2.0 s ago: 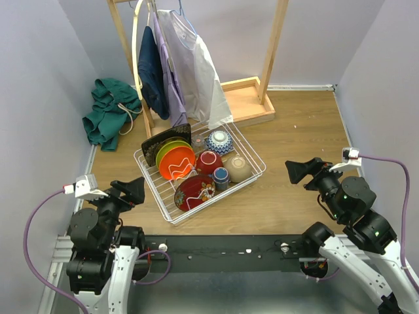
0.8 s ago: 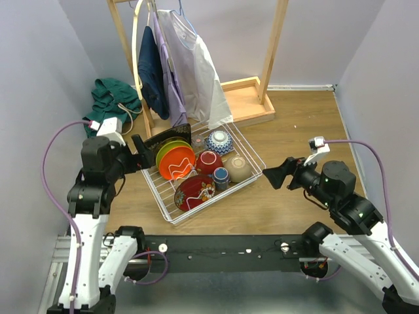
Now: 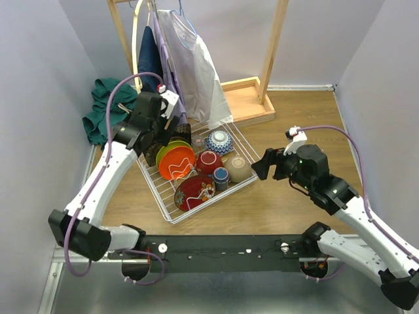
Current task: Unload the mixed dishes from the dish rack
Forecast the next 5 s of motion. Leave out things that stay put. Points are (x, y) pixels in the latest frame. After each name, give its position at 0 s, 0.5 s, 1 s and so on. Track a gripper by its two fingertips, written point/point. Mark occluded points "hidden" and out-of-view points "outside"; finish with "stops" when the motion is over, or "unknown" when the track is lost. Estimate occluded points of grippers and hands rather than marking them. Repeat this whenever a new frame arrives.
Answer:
black square floral plate: (167, 145) (167, 145) (167, 145) (168, 143) (166, 135) (166, 133) hidden (161, 129) (165, 131) (187, 142) (206, 152)
robot's left gripper: (143, 123)/(164, 134) (155, 124)/(166, 133) (160, 129)/(166, 134) (163, 131)/(166, 135) (161, 132)/(161, 132) (160, 129)/(160, 129) (153, 126)/(153, 126) (146, 124)/(146, 124) (144, 126)/(144, 126) (167, 143)/(167, 143) (188, 160)/(188, 160)
robot's right gripper: (253, 164)/(273, 160) (253, 163)/(273, 158) (255, 163)/(275, 159) (255, 164)/(275, 159) (255, 164)/(276, 159) (255, 164)/(276, 158) (255, 164)/(276, 158) (254, 162)/(274, 157) (248, 160)/(268, 155) (235, 158)/(251, 153) (225, 157)/(237, 154)

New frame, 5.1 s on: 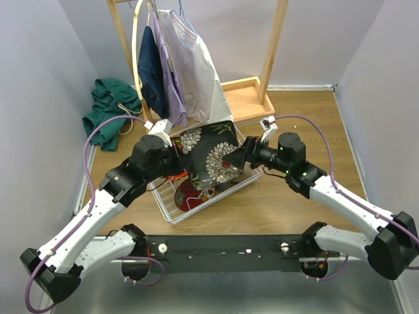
black square floral plate: (211, 155) (213, 155) (216, 160) (227, 154) (252, 133) (292, 126) (307, 134) (302, 137) stops
robot's left gripper: (193, 160)/(193, 160) (197, 163)/(197, 163) (189, 162)/(196, 159) (178, 152)/(195, 147) (157, 150)/(179, 150) (158, 158)/(180, 161) (158, 163)/(180, 167) (162, 166)/(184, 169) (167, 167)/(188, 169) (176, 167)/(197, 173) (183, 171)/(200, 183)
robot's right gripper: (223, 157)/(235, 155) (227, 157)/(234, 156) (232, 156)/(232, 156) (244, 158)/(244, 158) (269, 135)/(269, 135) (312, 134)/(312, 134) (317, 146)/(317, 146) (310, 148)/(310, 148) (309, 144)/(314, 160) (308, 152)/(316, 170) (297, 156)/(311, 170)

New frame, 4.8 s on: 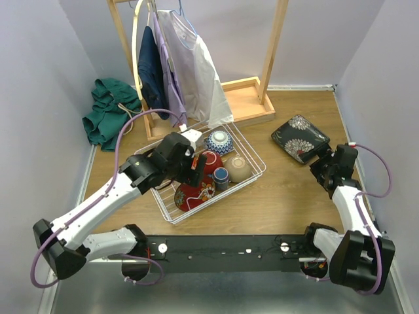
red round floral plate: (194, 193) (194, 193) (194, 193) (192, 188) (189, 181) (192, 170) (203, 158) (231, 152) (252, 148) (255, 147) (260, 143)
robot's left gripper: (181, 169)/(201, 178) (186, 174)/(198, 184) (190, 180)/(193, 183) (188, 180)/(190, 182) (183, 173)/(184, 174) (177, 164)/(178, 164) (194, 151)/(195, 151) (223, 150)/(224, 150) (239, 146)/(240, 146) (238, 145)/(240, 145) (203, 137)/(223, 139)
robot's right gripper: (301, 155)/(313, 171) (296, 156)/(310, 170) (292, 158)/(307, 171) (290, 158)/(304, 170) (289, 158)/(303, 170) (285, 156)/(299, 166) (275, 153)/(286, 159) (269, 150)/(277, 152) (266, 150)/(270, 152) (269, 151)/(269, 151) (273, 143)/(273, 143)

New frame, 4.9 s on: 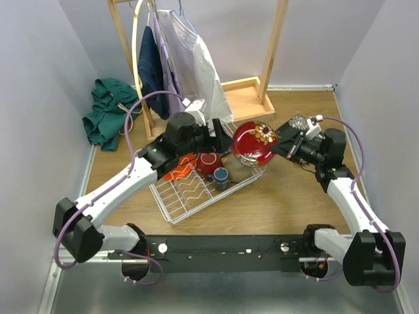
red round floral plate: (255, 144) (280, 140) (306, 136) (305, 138) stops
orange plate: (177, 163) (177, 163) (177, 163) (177, 163) (177, 163) (177, 163) (177, 163) (177, 163) (177, 161) (177, 160) (187, 164)
robot's left gripper: (215, 140)/(233, 141) (169, 142)/(192, 145) (150, 151)/(174, 153) (148, 154)/(171, 155) (148, 155)/(172, 156) (149, 148)/(172, 153) (160, 149)/(175, 154) (169, 152)/(173, 154) (169, 155)/(171, 155) (171, 154)/(172, 155) (167, 147)/(167, 148)
robot's right gripper: (270, 147)/(270, 147) (296, 131)/(296, 131) (316, 144)/(316, 144) (313, 147)/(313, 147) (311, 139)/(318, 155) (306, 134)/(317, 149) (292, 141)/(306, 152) (286, 144)/(300, 153) (284, 145)/(298, 154) stops

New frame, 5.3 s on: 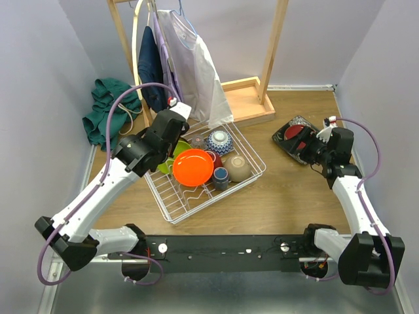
orange plate: (193, 167) (191, 169) (191, 168) (190, 167) (194, 162) (207, 160) (224, 162) (231, 154) (252, 144) (299, 134) (304, 140)
robot's left gripper: (165, 142)/(165, 142) (161, 160)/(173, 160) (170, 172)/(180, 168) (175, 165)/(176, 165) (176, 163)/(176, 163) (194, 160)/(194, 160) (207, 159)/(207, 159) (194, 156)/(209, 153) (159, 150)/(179, 145) (145, 156)/(166, 152) (138, 162)/(160, 158)
robot's right gripper: (281, 143)/(294, 151) (277, 147)/(289, 153) (275, 150)/(287, 156) (274, 152)/(286, 157) (268, 152)/(279, 157) (251, 153)/(260, 156) (234, 157)/(239, 158) (238, 153)/(238, 153) (265, 138)/(265, 138) (314, 140)/(314, 140) (315, 147)/(315, 147)

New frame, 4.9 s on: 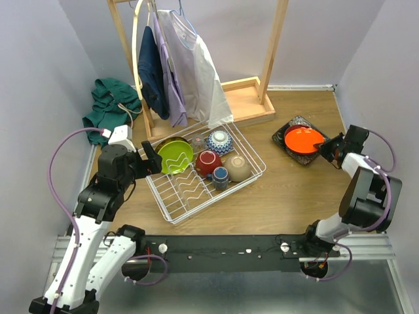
lime green plate: (174, 158) (174, 158) (174, 158) (174, 158) (174, 158) (174, 158) (175, 158) (175, 156) (173, 152) (170, 150) (175, 147)
robot's left gripper: (138, 161)/(160, 157) (139, 163)/(162, 159) (141, 161)/(164, 159) (152, 150)/(173, 154) (160, 146)/(177, 152) (162, 149)/(176, 154) (166, 152)/(173, 155) (166, 154)/(167, 155) (162, 148)/(163, 148) (159, 150)/(160, 150) (163, 151)/(164, 152)
robot's right gripper: (316, 146)/(316, 146) (312, 138)/(318, 150) (313, 138)/(324, 154) (296, 147)/(309, 160) (291, 153)/(304, 165) (289, 156)/(302, 168) (289, 156)/(302, 168) (288, 157)/(301, 169) (288, 158)/(301, 170) (287, 157)/(300, 169) (283, 154)/(295, 163)

